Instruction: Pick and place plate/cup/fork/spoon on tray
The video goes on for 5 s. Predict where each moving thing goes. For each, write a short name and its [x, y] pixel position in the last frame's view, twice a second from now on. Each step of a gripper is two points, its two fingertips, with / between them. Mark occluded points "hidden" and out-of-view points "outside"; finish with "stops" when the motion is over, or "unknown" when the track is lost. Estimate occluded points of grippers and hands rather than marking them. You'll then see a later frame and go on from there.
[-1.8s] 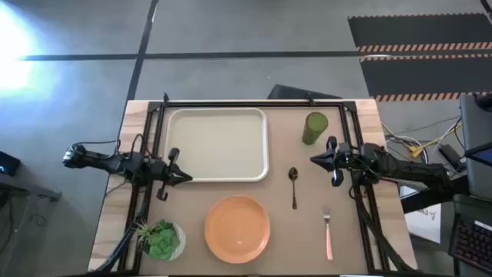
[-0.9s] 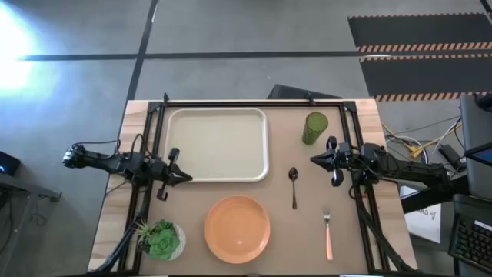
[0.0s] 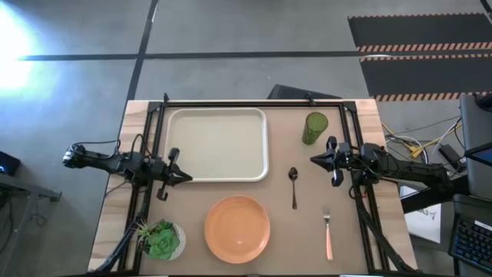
robot's left gripper: [192, 180]/[192, 180] [192, 180]/[192, 180] [192, 180]/[192, 180] [186, 166]/[186, 166] [164, 154]/[164, 154] [180, 137]/[180, 137] [201, 142]/[203, 149] [216, 176]/[218, 183] [217, 196]/[221, 201] [224, 199]/[228, 204] [222, 197]/[226, 202]
robot's right gripper: [309, 161]/[309, 161] [309, 156]/[309, 156] [312, 144]/[312, 144] [325, 131]/[325, 131] [325, 130]/[325, 130] [325, 131]/[325, 131] [325, 131]/[325, 131] [325, 131]/[325, 131] [324, 134]/[324, 134] [324, 139]/[324, 139] [324, 139]/[324, 139]

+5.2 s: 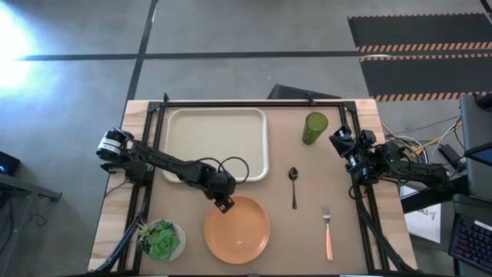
orange plate: [237, 229] [237, 229] [237, 229] [251, 223] [215, 142] [202, 156] [202, 156] [205, 152] [205, 152] [205, 152] [211, 152]
robot's left gripper: [220, 197]/[225, 202] [220, 199]/[225, 204] [221, 202]/[224, 205] [236, 196]/[236, 196] [189, 133]/[189, 133] [174, 146]/[174, 146] [176, 151]/[176, 151] [180, 151]/[180, 151] [180, 154]/[180, 154] [180, 154]/[180, 154] [180, 150]/[184, 150]

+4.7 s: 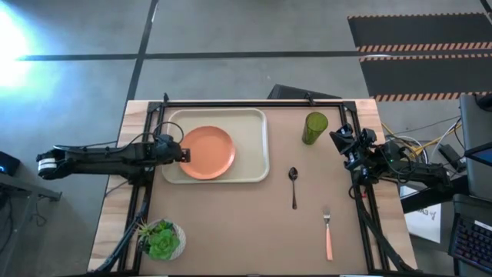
orange plate: [206, 152] [214, 151] [223, 150] [225, 150] [225, 150] [225, 152] [221, 156] [206, 159] stops
robot's left gripper: [180, 152]/[182, 152] [189, 140]/[193, 140] [182, 132]/[187, 133] [188, 146]/[193, 147] [194, 145]/[203, 147] [200, 148]/[206, 150] [194, 152]/[195, 152] [180, 155]/[180, 155] [175, 156]/[179, 157] [180, 146]/[186, 147] [196, 122]/[201, 124]
robot's right gripper: [324, 135]/[324, 135] [323, 135]/[323, 135] [321, 129]/[321, 129] [306, 129]/[306, 129] [309, 126]/[309, 126] [309, 126]/[309, 126] [309, 126]/[309, 126] [309, 126]/[309, 126] [309, 126]/[309, 126] [309, 127]/[309, 127] [325, 116]/[325, 116]

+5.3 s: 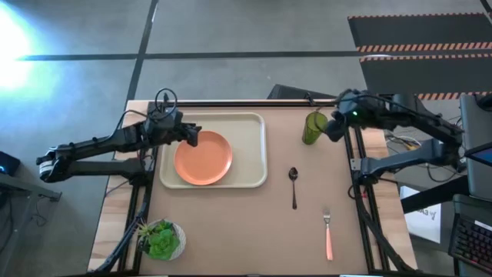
robot's right gripper: [329, 114]/[330, 113] [320, 110]/[326, 105] [318, 106]/[323, 102] [318, 115]/[322, 111] [321, 115]/[324, 111] [320, 123]/[323, 120] [319, 123]/[322, 120] [316, 124]/[318, 121] [309, 120]/[311, 117] [319, 108]/[322, 104] [323, 111]/[327, 106]

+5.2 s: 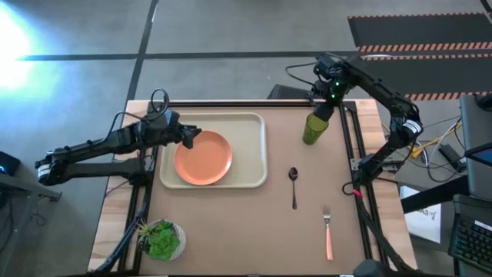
green cup: [315, 128] [315, 128] [316, 128] [305, 121] [278, 107] [256, 121] [258, 120] [256, 121] [252, 124] [254, 126] [257, 129]
robot's right gripper: [322, 114]/[326, 109] [320, 118]/[324, 112] [320, 124]/[323, 120] [313, 111]/[313, 111] [281, 99]/[281, 99] [261, 110]/[261, 110] [263, 110]/[263, 110] [260, 112]/[260, 112] [256, 115]/[256, 115] [258, 116]/[258, 116] [259, 119]/[259, 119]

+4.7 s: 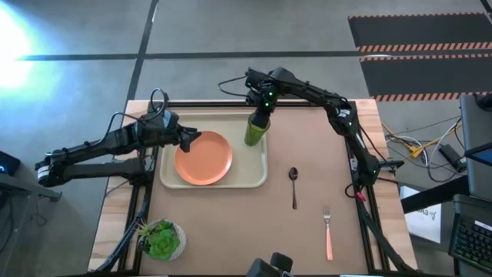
robot's right gripper: [260, 119]/[260, 119] [259, 120]/[259, 120] [258, 121]/[259, 120] [253, 117]/[254, 116] [254, 112]/[255, 110] [269, 135]/[269, 135] [264, 170]/[264, 170] [258, 181]/[258, 181] [259, 179]/[259, 179] [259, 177]/[259, 177] [265, 178]/[265, 178]

